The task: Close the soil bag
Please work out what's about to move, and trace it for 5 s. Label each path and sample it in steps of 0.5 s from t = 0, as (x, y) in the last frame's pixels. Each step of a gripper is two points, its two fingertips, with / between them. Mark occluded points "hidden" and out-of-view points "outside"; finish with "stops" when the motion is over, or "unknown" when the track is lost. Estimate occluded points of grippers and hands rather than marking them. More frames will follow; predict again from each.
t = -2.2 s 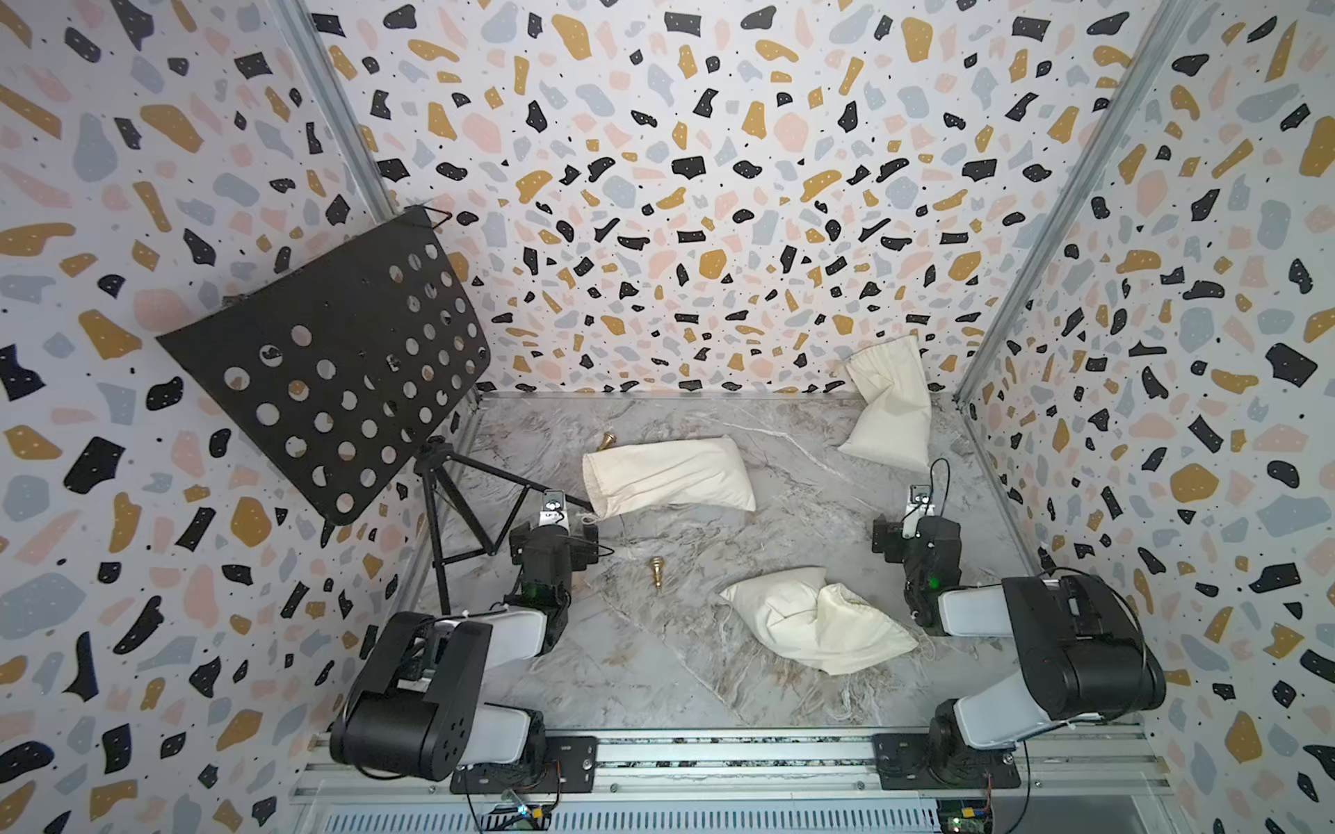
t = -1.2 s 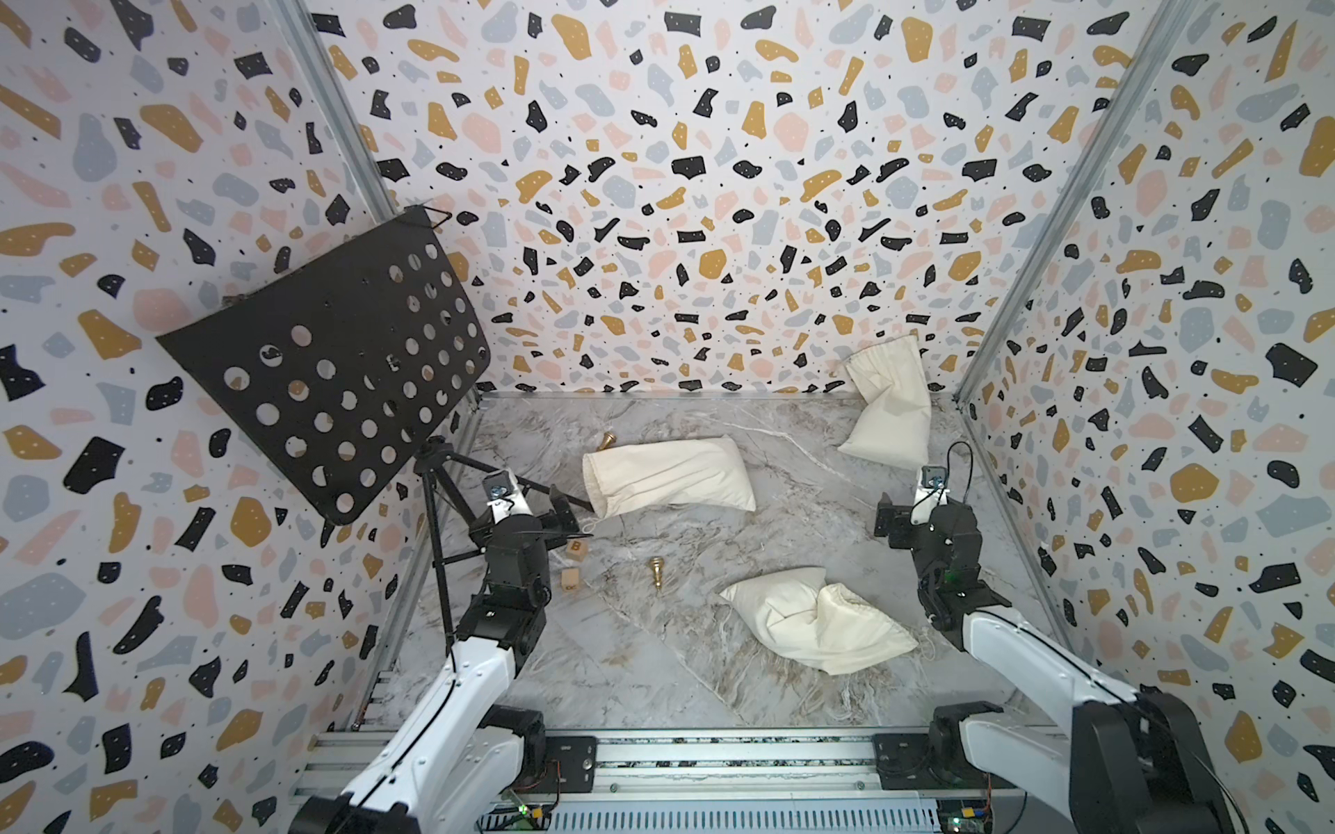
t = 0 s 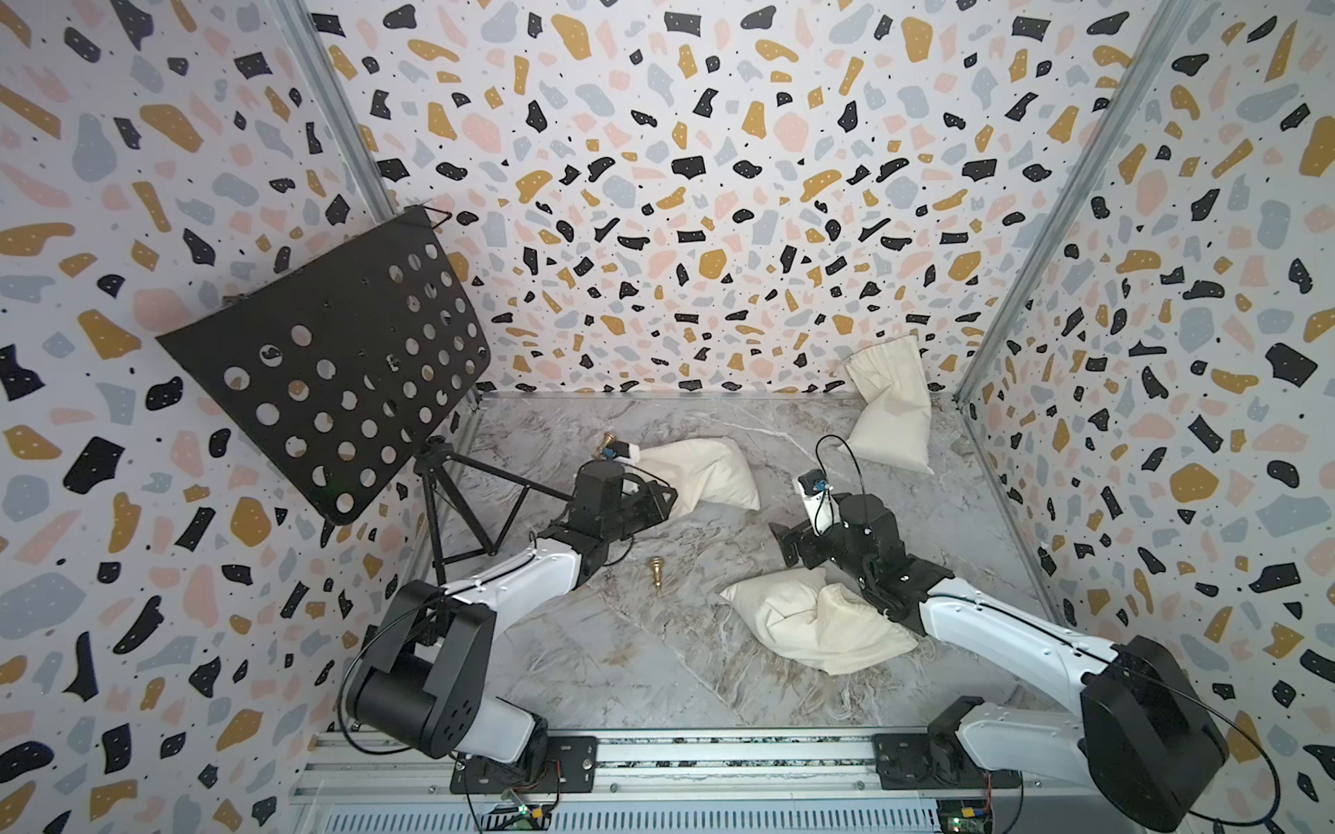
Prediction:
cream drawstring soil bag: (690, 475) (720, 476) (724, 477) (726, 483) (728, 487) (730, 482) (730, 477) (730, 477) (729, 478) (728, 480) (710, 478)
robot's left gripper: (674, 496)/(677, 495) (722, 506)/(739, 503) (725, 505)/(745, 503) (688, 494)/(727, 506) (682, 496)/(716, 539) (730, 499)/(749, 535) (742, 500)/(742, 500) (744, 501)/(744, 501) (745, 502)/(746, 502) (742, 486)/(742, 486) (654, 419)/(682, 431)
robot's right gripper: (771, 526)/(815, 501) (743, 541)/(781, 509) (725, 538)/(750, 513) (743, 509)/(743, 508) (765, 497)/(765, 496) (767, 499)/(767, 499) (799, 505)/(814, 498) (754, 530)/(781, 518) (753, 513)/(761, 511) (784, 492)/(784, 492) (754, 395)/(754, 394)

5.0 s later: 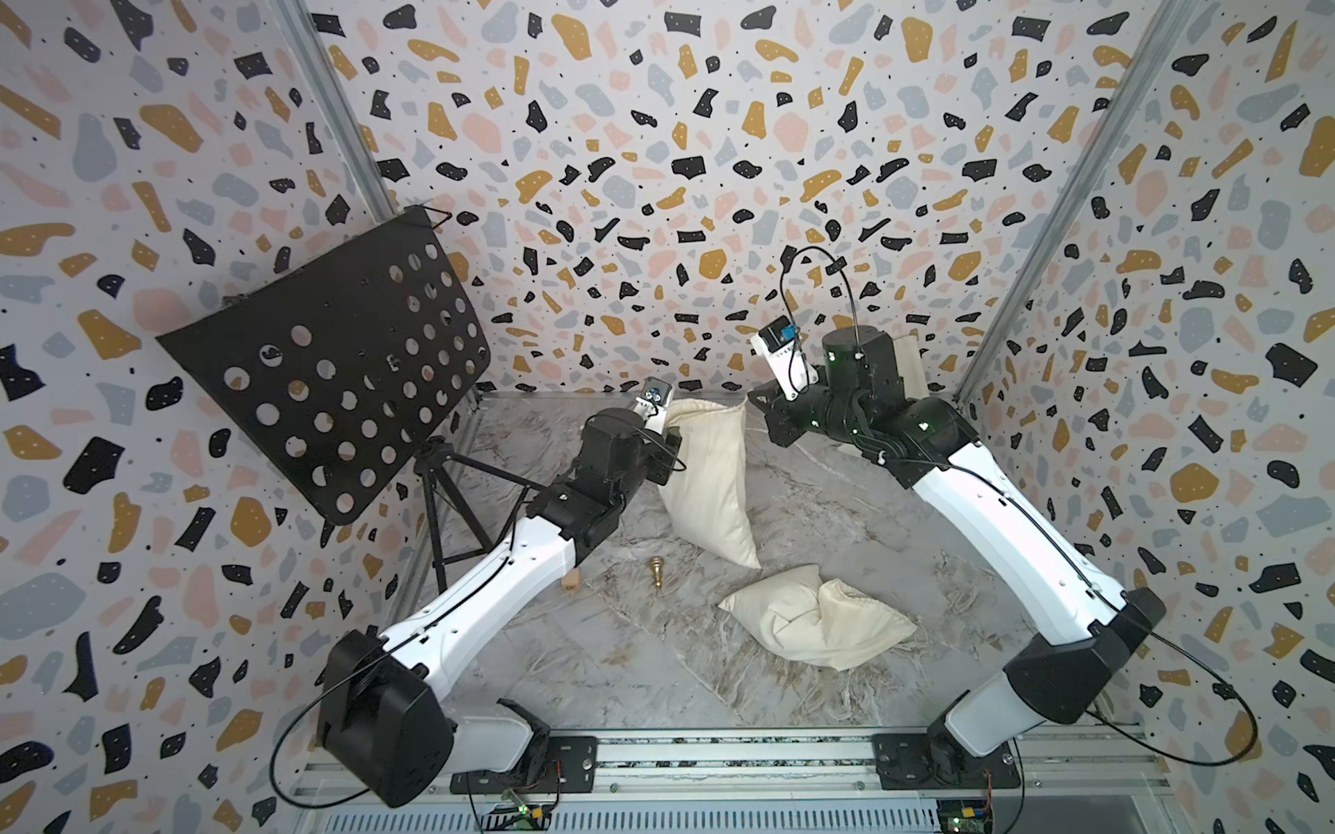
cream drawstring soil bag: (709, 477) (715, 476) (713, 486) (716, 494) (699, 483) (662, 476) (635, 479) (631, 482) (640, 481) (669, 469) (683, 461)
robot's left gripper: (650, 418)/(680, 432) (687, 413)/(725, 442) (733, 410)/(746, 421) (753, 417)/(756, 420) (711, 423)/(716, 426) (647, 417)/(671, 432) (661, 422)/(704, 455) (671, 428)/(692, 443) (638, 455)/(649, 459) (653, 428)/(657, 429) (650, 456)/(678, 469)
robot's right gripper: (752, 394)/(752, 394) (736, 408)/(736, 408) (733, 412)/(733, 411) (763, 423)/(764, 422) (820, 424)/(820, 424) (780, 407)/(781, 407) (736, 404)/(737, 403) (734, 406)/(734, 406) (764, 417)/(765, 416) (817, 417)/(818, 417) (754, 426)/(754, 426)

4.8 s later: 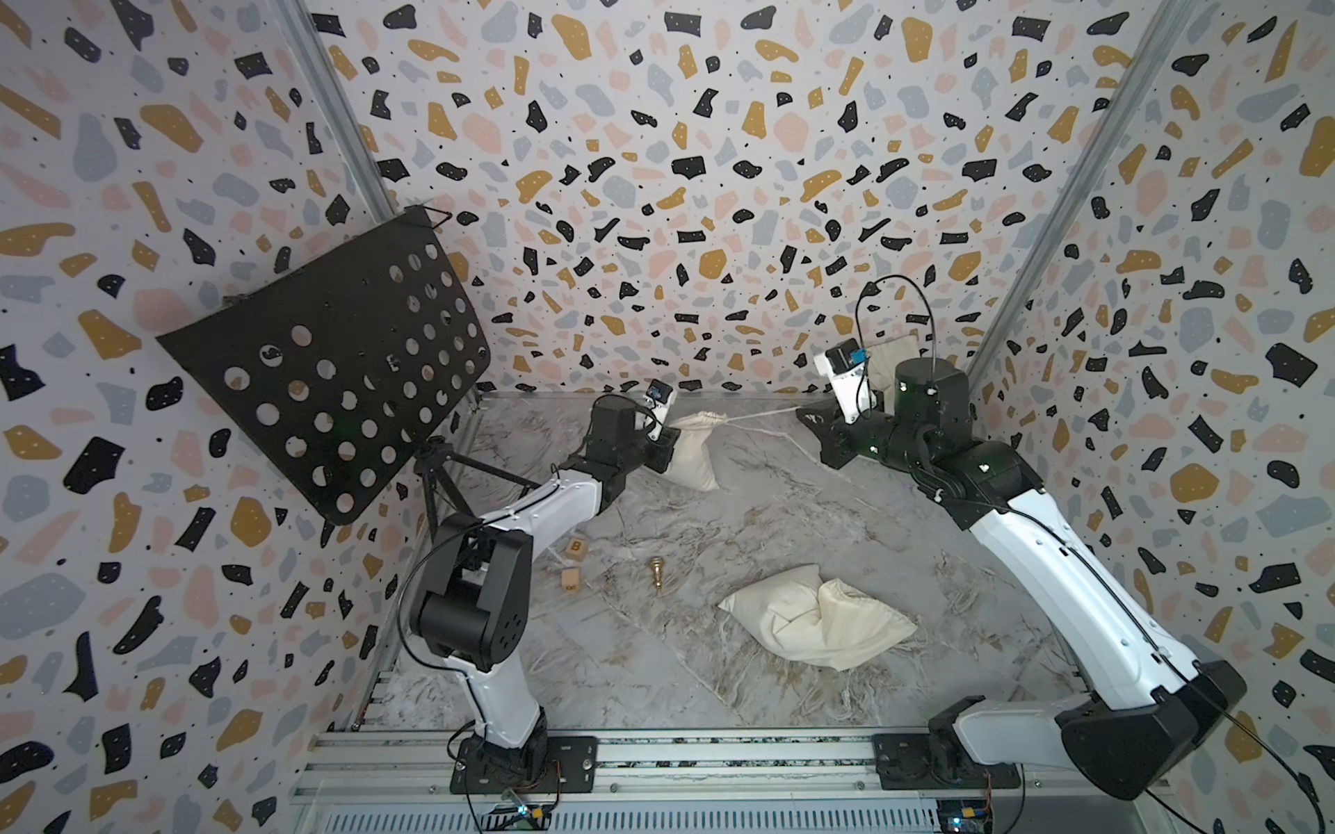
cream drawstring soil bag: (690, 450) (672, 477) (670, 480) (669, 480) (682, 487) (753, 515) (775, 527) (761, 525) (759, 524) (751, 517) (745, 512)
robot's left gripper: (664, 425)/(679, 433) (624, 468)/(665, 487) (624, 479)/(667, 505) (650, 475)/(657, 481) (668, 458)/(675, 464) (630, 496)/(631, 497) (657, 454)/(698, 487) (704, 396)/(742, 437) (738, 409)/(749, 421) (732, 403)/(732, 403) (729, 399)/(729, 399)
robot's right gripper: (798, 412)/(799, 412) (715, 438)/(716, 437) (697, 446)/(697, 446) (701, 444)/(701, 443) (767, 447)/(767, 446) (841, 415)/(842, 414) (744, 420)/(745, 419) (728, 400)/(728, 399) (723, 404)/(723, 404) (749, 441)/(771, 418) (728, 445)/(742, 432)

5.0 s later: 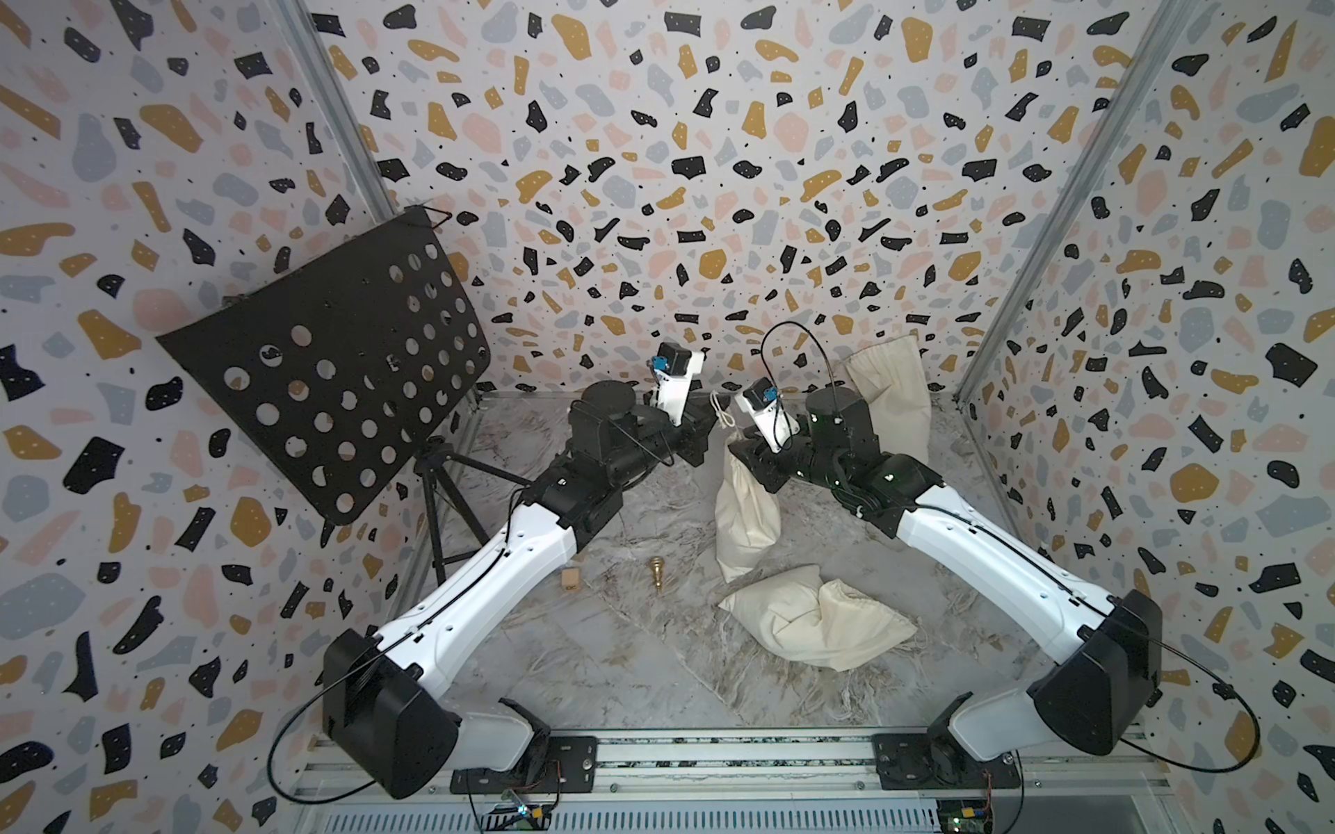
cream drawstring soil bag: (745, 513) (743, 507) (741, 507) (745, 507) (743, 502) (736, 483) (735, 465) (731, 476) (713, 497) stops
robot's left gripper: (729, 399)/(729, 399) (730, 400)/(730, 400) (724, 394)/(724, 394) (715, 399)/(715, 399) (705, 398)/(705, 398) (704, 375)/(704, 375) (702, 408)/(702, 408) (704, 395)/(704, 395) (716, 386)/(716, 386) (717, 387)/(717, 387) (714, 399)/(714, 399)
robot's right gripper: (728, 448)/(744, 434) (730, 416)/(732, 415) (719, 420)/(721, 418) (720, 429)/(722, 427) (721, 431)/(725, 428) (740, 399)/(744, 396) (734, 435)/(738, 431) (745, 460)/(761, 447) (719, 457)/(748, 428) (710, 424)/(730, 407) (715, 429)/(721, 425)

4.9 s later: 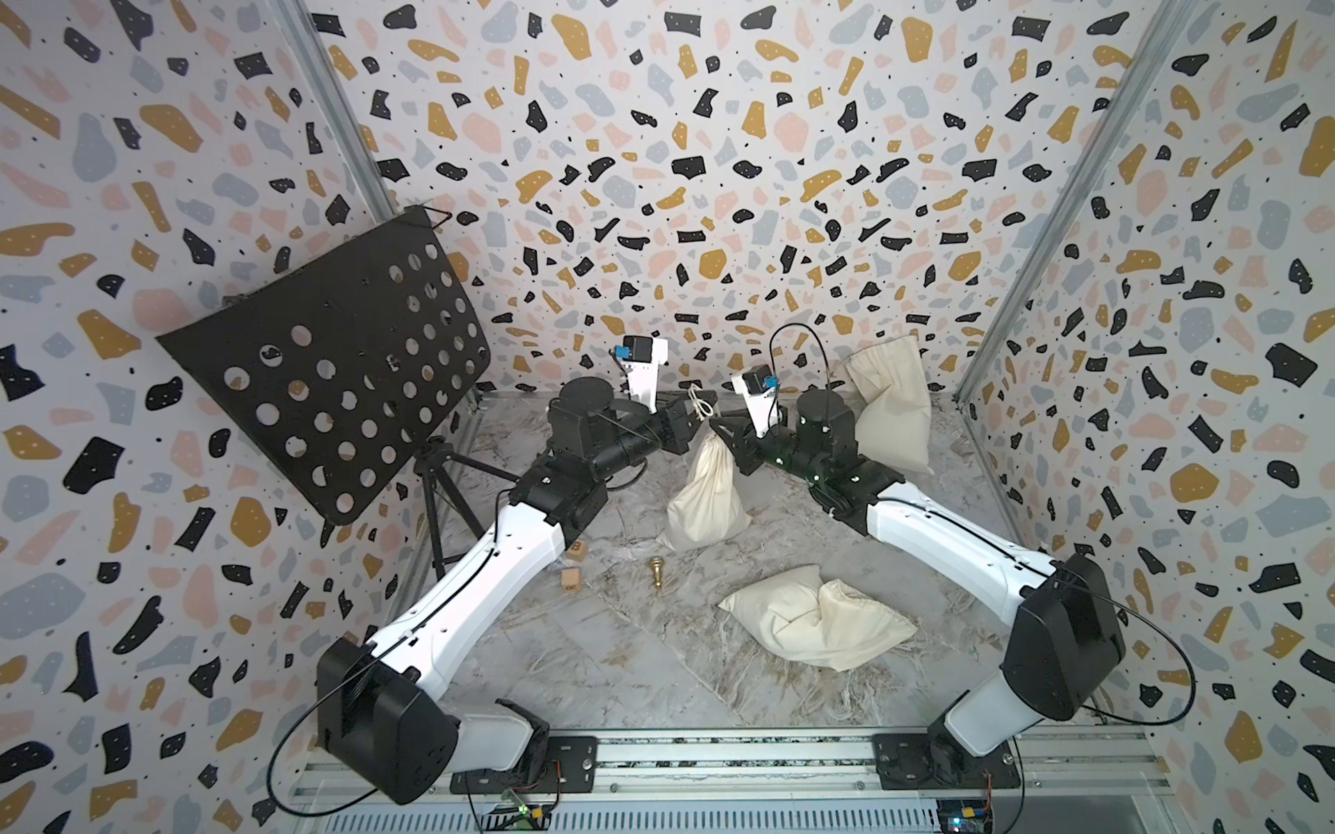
cream drawstring soil bag: (707, 498) (702, 491) (664, 499) (649, 502) (694, 482) (718, 489) (714, 500) (707, 502) (708, 481) (719, 469) (709, 456)
brass chess piece: (655, 571) (654, 573) (647, 585) (620, 617) (600, 625) (585, 629) (579, 633) (578, 634) (582, 631) (589, 627) (597, 625)
robot's left gripper: (717, 396)/(717, 396) (689, 390)/(689, 390) (674, 351)/(674, 351) (686, 383)/(686, 383) (692, 355)/(692, 355) (714, 366)/(714, 366) (720, 373)/(720, 373) (715, 378)/(715, 378) (690, 373)/(690, 373) (675, 361)/(675, 361) (631, 422)/(631, 422)
robot's right gripper: (713, 424)/(719, 420) (726, 430)/(736, 424) (785, 483)/(798, 479) (756, 472)/(784, 459) (701, 442)/(733, 418) (695, 411)/(716, 395) (707, 413)/(710, 410) (711, 428)/(715, 424) (705, 435)/(712, 430) (723, 474)/(724, 473) (698, 444)/(712, 438)

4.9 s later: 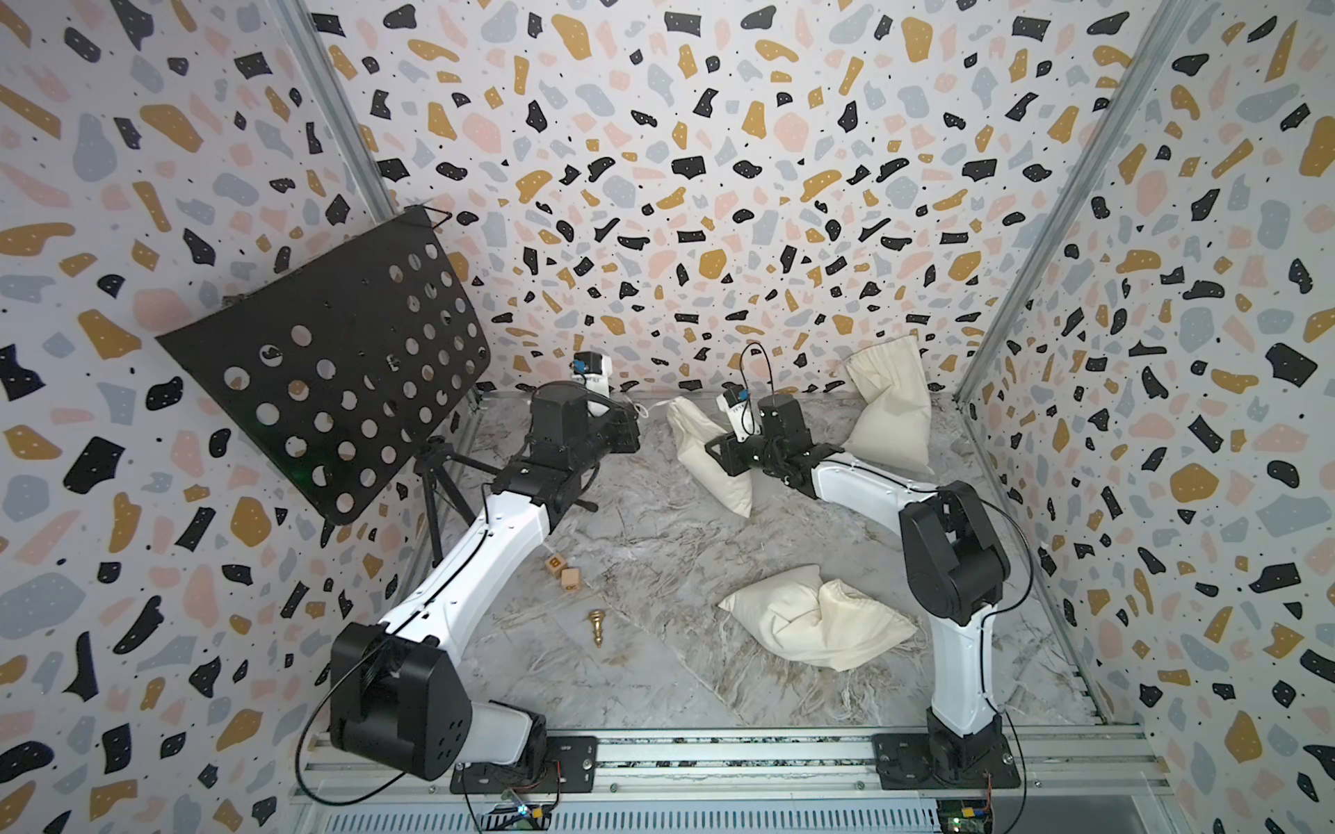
cream drawstring soil bag: (711, 455) (692, 468) (683, 475) (686, 475) (686, 475) (686, 475) (686, 476) (678, 479) stops
cream drawstring soil bag: (818, 619) (818, 619) (815, 619) (799, 611) (763, 569) (736, 536) (733, 534) (710, 506) (710, 499) (709, 507) (704, 512)
robot's left gripper: (638, 407)/(638, 407) (611, 492)/(611, 492) (554, 465)/(608, 462) (619, 462)/(673, 475) (649, 465)/(698, 483) (679, 468)/(722, 482) (715, 490)/(715, 490) (695, 454)/(695, 454) (689, 456)/(689, 456) (679, 475)/(679, 475) (681, 476)/(681, 477)
robot's right gripper: (704, 448)/(712, 444) (746, 490)/(790, 476) (855, 593)/(913, 592) (827, 629)/(847, 633) (758, 501)/(759, 501) (739, 494)/(740, 494) (738, 495)/(742, 493) (769, 492)/(800, 467) (762, 510)/(785, 479) (783, 506)/(805, 476) (760, 491)/(777, 462)

